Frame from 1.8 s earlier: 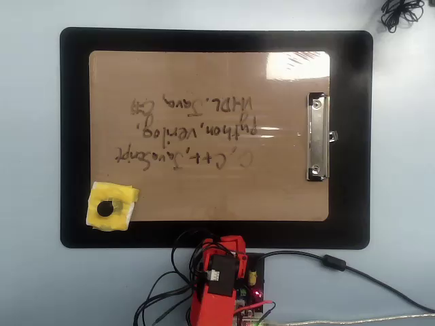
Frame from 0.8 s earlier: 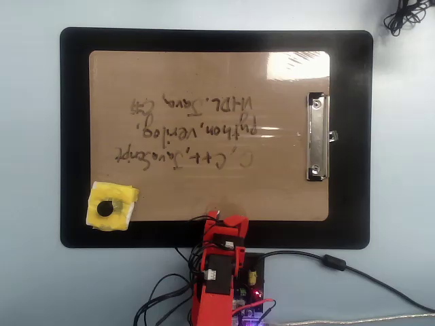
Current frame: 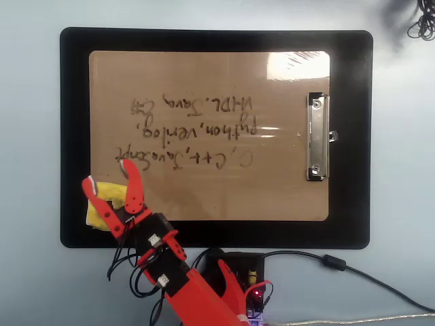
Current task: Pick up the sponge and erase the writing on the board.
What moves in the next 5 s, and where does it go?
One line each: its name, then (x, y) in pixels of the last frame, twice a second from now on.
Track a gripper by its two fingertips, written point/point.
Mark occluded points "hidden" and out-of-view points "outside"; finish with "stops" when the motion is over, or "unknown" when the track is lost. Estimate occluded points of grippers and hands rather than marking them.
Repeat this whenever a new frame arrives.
yellow sponge with black knob: (111, 206) (111, 206) (111, 206) (111, 206) (111, 206) (111, 206) (120, 202) (152, 173) (207, 130) (237, 98) (248, 161)
red robot gripper: (90, 177)/(122, 160) (83, 184)/(106, 166) (84, 196)/(102, 176) (88, 206)/(102, 186) (90, 211)/(104, 191) (94, 208)/(103, 193) (103, 197)/(110, 187) (139, 162)/(150, 157) (201, 116)/(212, 115) (235, 82)/(245, 83) (249, 144)/(258, 147)

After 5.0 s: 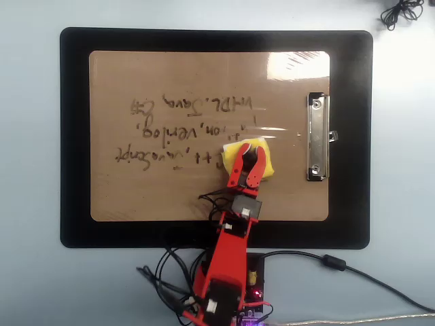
yellow sponge with black knob: (248, 161) (249, 141) (242, 139) (231, 159) (225, 175) (233, 182) (241, 167) (244, 123) (246, 79) (235, 72) (217, 84)
red robot gripper: (249, 144)/(258, 147) (249, 125)/(259, 127) (241, 123)/(251, 125) (230, 144)/(239, 146) (223, 161)/(233, 162) (233, 167)/(242, 169) (241, 151)/(250, 154) (244, 108)/(254, 110) (247, 64)/(256, 66) (235, 58)/(244, 59) (215, 70)/(224, 71)

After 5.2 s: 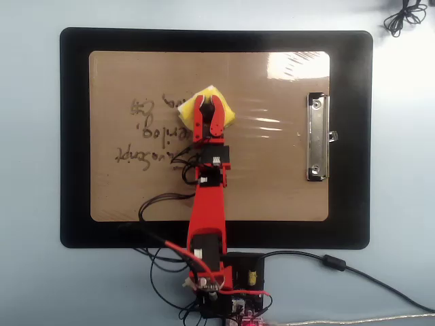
yellow sponge with black knob: (207, 111) (203, 86) (195, 93) (184, 94) (178, 98) (178, 128) (173, 126) (162, 116) (139, 106) (137, 131) (153, 130)
red robot gripper: (203, 96)/(212, 96) (199, 72)/(209, 72) (189, 77)/(200, 77) (178, 78)/(188, 77) (170, 81)/(181, 79) (170, 111)/(181, 109) (164, 109)/(175, 107) (151, 100)/(162, 97) (127, 91)/(137, 88) (124, 117)/(134, 112) (141, 115)/(151, 111)

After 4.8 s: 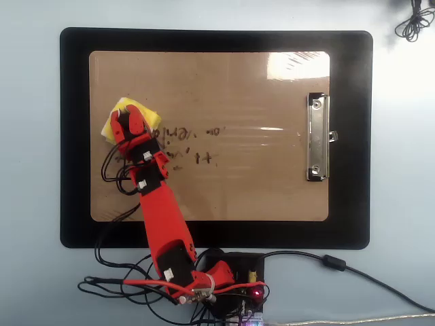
yellow sponge with black knob: (131, 124) (186, 138) (200, 131) (214, 124) (217, 145) (213, 146) (219, 155) (212, 148) (201, 136) (195, 143) (184, 130)
red robot gripper: (117, 111)/(128, 106) (176, 122)/(187, 120) (192, 115)/(203, 113) (208, 107)/(218, 107) (210, 128)/(221, 128) (206, 129)/(217, 128) (213, 138)/(224, 138) (206, 131)/(216, 131) (194, 119)/(204, 118) (187, 128)/(198, 126) (175, 115)/(186, 113)

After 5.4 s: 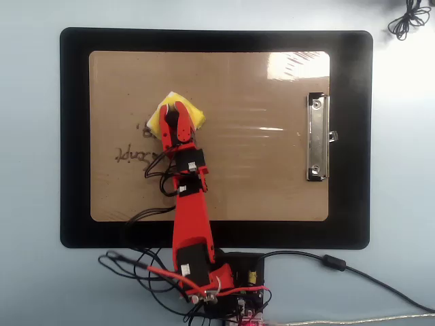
yellow sponge with black knob: (176, 120) (168, 129) (161, 138) (154, 149) (147, 157) (147, 169) (148, 182) (146, 183) (136, 161) (131, 155) (124, 153)
red robot gripper: (166, 105)/(176, 103) (157, 115)/(167, 112) (149, 125)/(159, 121) (141, 136)/(151, 132) (133, 145)/(144, 140) (132, 158)/(142, 152) (133, 171)/(143, 165) (130, 172)/(140, 165) (120, 152)/(130, 145) (115, 145)/(124, 138) (108, 142)/(117, 135)

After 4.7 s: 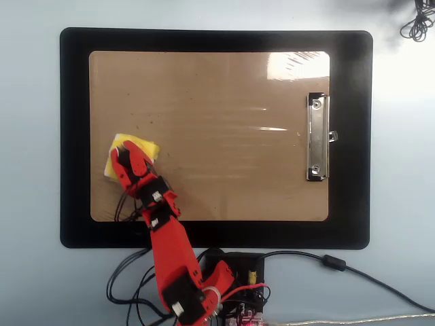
yellow sponge with black knob: (131, 159) (120, 149) (127, 149) (171, 162) (152, 136) (115, 146) (123, 160) (146, 123) (156, 167) (128, 192) (120, 194)
red robot gripper: (116, 149)/(124, 142) (103, 138)/(112, 131) (112, 140)/(121, 133) (160, 149)/(170, 145) (138, 124)/(149, 119) (98, 135)/(108, 129) (107, 149)/(117, 143) (132, 110)/(142, 105) (141, 155)/(151, 149) (112, 181)/(121, 174) (97, 183)/(114, 169)

